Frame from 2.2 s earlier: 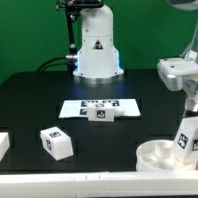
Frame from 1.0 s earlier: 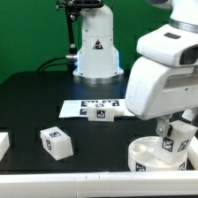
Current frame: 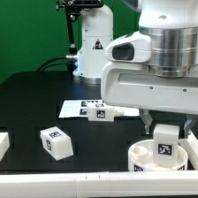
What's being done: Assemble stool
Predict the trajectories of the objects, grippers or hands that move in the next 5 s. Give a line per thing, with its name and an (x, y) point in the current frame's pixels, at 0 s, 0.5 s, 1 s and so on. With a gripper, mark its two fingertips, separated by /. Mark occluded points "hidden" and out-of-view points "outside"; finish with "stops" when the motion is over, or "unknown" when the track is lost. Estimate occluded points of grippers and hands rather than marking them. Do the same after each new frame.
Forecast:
round white stool seat: (158, 160) (164, 161) (166, 161) (164, 161) (162, 160) (162, 160) (162, 160) (162, 160) (162, 160) (161, 160) (159, 159)
white tagged stool leg: (166, 147) (169, 148) (170, 147) (170, 146) (170, 146) (170, 145) (170, 145) (170, 145) (171, 145) (171, 144) (172, 144)
gripper: (156, 134)/(178, 136) (165, 133)/(180, 141) (171, 133)/(179, 142) (190, 134)/(184, 143) (185, 131)/(183, 146) (176, 115)/(196, 128) (167, 114)/outside (159, 123)/outside (157, 136)/(192, 126) (158, 142)/(191, 132) (162, 139)/(183, 137)

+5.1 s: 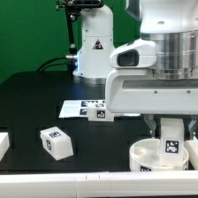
round white stool seat: (159, 159) (164, 159) (166, 160) (166, 160) (166, 160) (166, 160) (166, 160) (166, 160) (166, 160) (166, 160) (165, 160)
white tagged stool leg: (172, 144) (175, 145) (180, 146) (184, 148) (184, 148) (184, 148) (185, 148) (185, 148) (185, 148) (183, 148) (180, 148)
gripper: (161, 138)/(183, 138) (164, 137)/(183, 141) (172, 134)/(183, 142) (181, 135)/(180, 145) (181, 129)/(184, 144) (174, 123)/outside (173, 129)/outside (173, 133)/outside (176, 139)/outside (185, 144)/(193, 134) (177, 142)/(190, 136)

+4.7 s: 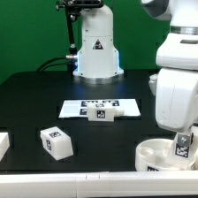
white tagged stool leg: (183, 148) (178, 149) (171, 151) (160, 150) (149, 147) (144, 144) stops
gripper: (186, 143)/(192, 135) (167, 142)/(185, 138) (165, 142)/(187, 141) (151, 140)/(172, 144) (142, 134)/(154, 143) (138, 129)/(145, 141) (126, 110)/(139, 125) (123, 110)/(139, 124) (93, 112)/(122, 119) (70, 117)/(109, 117) (54, 121)/(93, 116)

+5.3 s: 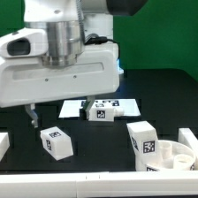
white tagged stool leg: (56, 143) (56, 143) (56, 143) (56, 143) (56, 143) hidden hidden hidden (89, 86) (122, 89) (163, 92)
gripper: (41, 127)/(79, 121) (41, 128)/(78, 122) (45, 128)/(81, 123) (34, 133)/(68, 130) (41, 136)/(74, 135) (44, 141)/(76, 141) (51, 141)/(68, 141) (50, 104)/(68, 103) (61, 94)/(80, 94) (115, 78)/(136, 78) (158, 87)/(180, 87)

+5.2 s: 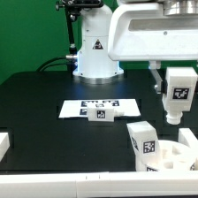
white tagged stool leg: (145, 144) (145, 144) (145, 144) (145, 144) (144, 144) (149, 145) (150, 147) (149, 147) stops
white tagged stool leg: (179, 93) (184, 111) (189, 124) (187, 136) (189, 141) (191, 142) (192, 141) (189, 143) stops
gripper: (167, 93)/(190, 93) (172, 111)/(194, 111) (177, 121)/outside (175, 133)/(196, 134) (178, 137)/outside (181, 140)/outside (182, 138)/outside (172, 138)/outside (169, 133)/outside (155, 111)/outside (173, 110)/outside

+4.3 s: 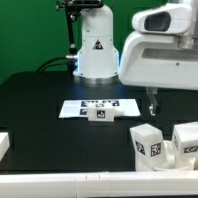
white tagged stool leg: (148, 147) (148, 147) (148, 147) (148, 147) (148, 147) (148, 146) (148, 144) (148, 145) (146, 144) (144, 143) (143, 142)
white tagged stool leg: (188, 144) (188, 144) (188, 144) (188, 144) (188, 144) (188, 144) (189, 145) (190, 137) (186, 140) (185, 140) (184, 140)
gripper: (162, 116)/outside (163, 109)/outside (170, 111)/outside (164, 123)/outside (169, 129)/outside (173, 132)/outside (177, 133)/outside (186, 122)/outside (188, 124)/outside (189, 131)/outside (183, 124)/outside

